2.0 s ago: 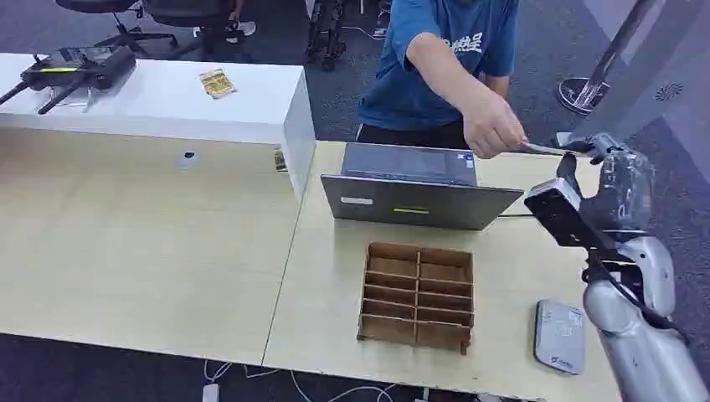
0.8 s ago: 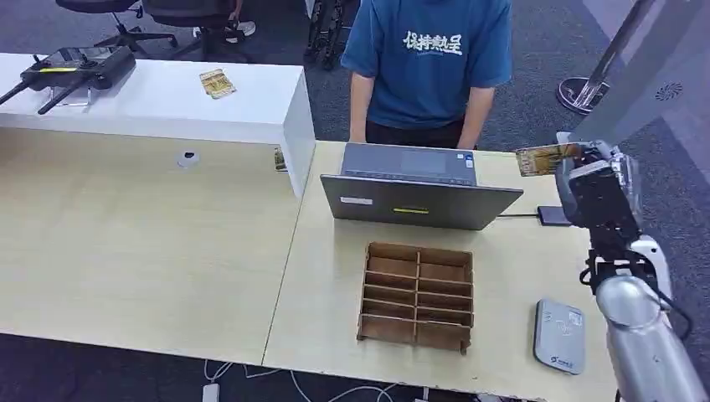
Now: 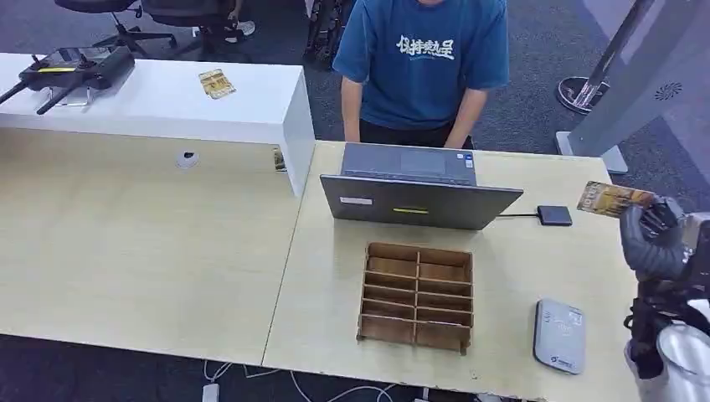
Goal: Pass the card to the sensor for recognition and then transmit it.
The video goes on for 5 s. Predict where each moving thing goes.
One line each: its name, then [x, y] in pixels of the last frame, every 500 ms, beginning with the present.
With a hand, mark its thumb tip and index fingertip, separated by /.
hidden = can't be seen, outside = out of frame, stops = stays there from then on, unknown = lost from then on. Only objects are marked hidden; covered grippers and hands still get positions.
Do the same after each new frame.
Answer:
yellow printed card: [616, 201] [653, 258] [642, 272] [630, 285] [619, 300] [629, 324] [631, 331] [620, 330] [603, 333] [599, 334] [596, 338]
robot hand: [633, 208]/[637, 203] [669, 267]/[669, 263] [656, 280]/[659, 278] [644, 294]/[648, 293] [631, 309]/[638, 308] [642, 333]/[649, 332] [646, 340]/[652, 339] [635, 340]/[641, 338] [617, 341]/[623, 338] [614, 342]/[620, 339] [611, 345]/[617, 341]

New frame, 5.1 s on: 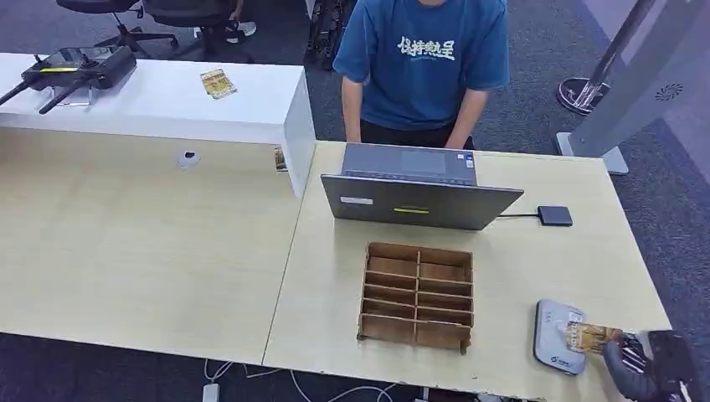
yellow printed card: [596, 339] [589, 337] [582, 335] [575, 333] [588, 315] [601, 296] [623, 273] [640, 241] [630, 181] [607, 158] [586, 140]
robot hand: [610, 345]/[617, 342] [602, 342]/[609, 338] [595, 339]/[601, 335] [587, 335]/[593, 331] [598, 320]/[606, 315] [609, 305]/[618, 299] [630, 284]/[640, 278] [651, 250]/[658, 244] [640, 187]/[648, 181] [615, 163]/[624, 156] [593, 143]/[603, 136]
human hand on the right: outside outside outside outside outside [456, 122]/[450, 132] [455, 132]/[449, 139] [459, 140]/[455, 147] [463, 138]/[458, 144] [525, 134]/[515, 145] [574, 131]/[561, 145]

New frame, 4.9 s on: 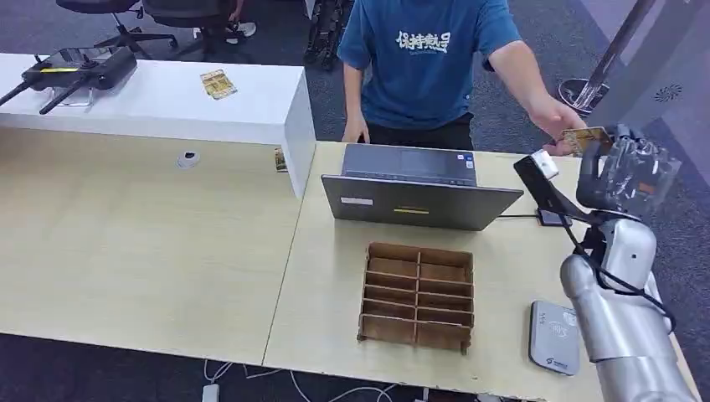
yellow printed card: [588, 140] [577, 142] [478, 103] [413, 96] [349, 88] [284, 81] stops
robot hand: [595, 143]/[605, 135] [585, 144]/[596, 137] [566, 160]/[617, 100] [570, 185]/[632, 125] [575, 210]/[646, 151] [579, 235]/[661, 177] [584, 284]/[668, 229] [588, 308]/[674, 255] [584, 319]/[671, 267] [543, 351]/[616, 300] [456, 384]/[500, 322]
human hand on the right: [575, 131]/[561, 145] [570, 133]/[558, 144] [472, 98]/[476, 121] [456, 107]/[458, 126] [440, 117]/[440, 131] [424, 127]/[422, 137] [419, 139]/[422, 148] [417, 145]/[424, 154] [417, 145]/[425, 153] [418, 145]/[425, 145] [417, 145]/[424, 144]

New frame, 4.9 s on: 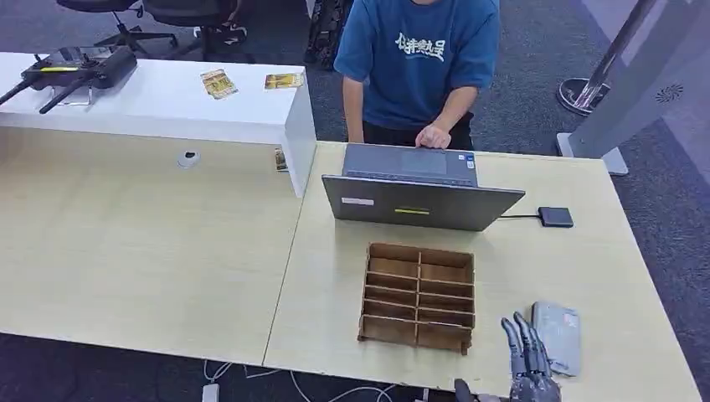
robot hand: [460, 382]/[505, 321] [440, 390]/[479, 327] [447, 376]/[474, 313] [456, 359]/[470, 297] [469, 346]/[485, 285] [470, 355]/[488, 291] [454, 364]/[475, 299] [445, 363]/[467, 297] [439, 358]/[460, 291] stops

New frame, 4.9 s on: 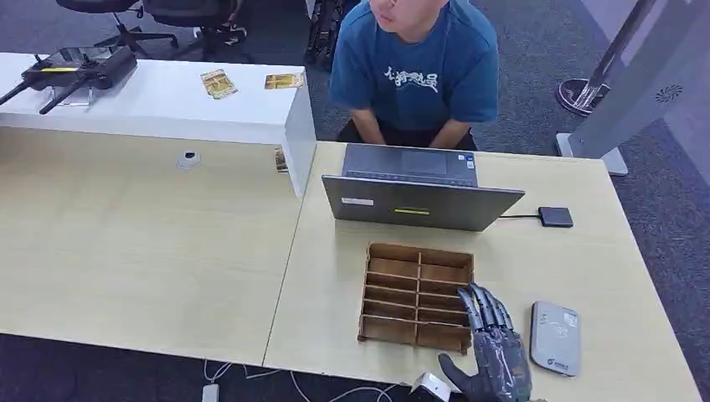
robot's right hand: [468, 314] [470, 316] [470, 315] [467, 307] [463, 300] [461, 300] [461, 304] [461, 305] stops

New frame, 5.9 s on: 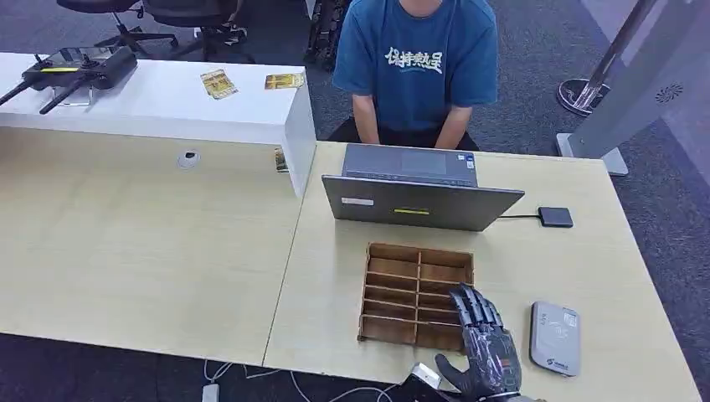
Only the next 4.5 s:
robot's right hand: [460, 315] [460, 315] [463, 311] [464, 311] [465, 310] [465, 311] [462, 310] [455, 312] [451, 311] [456, 334]

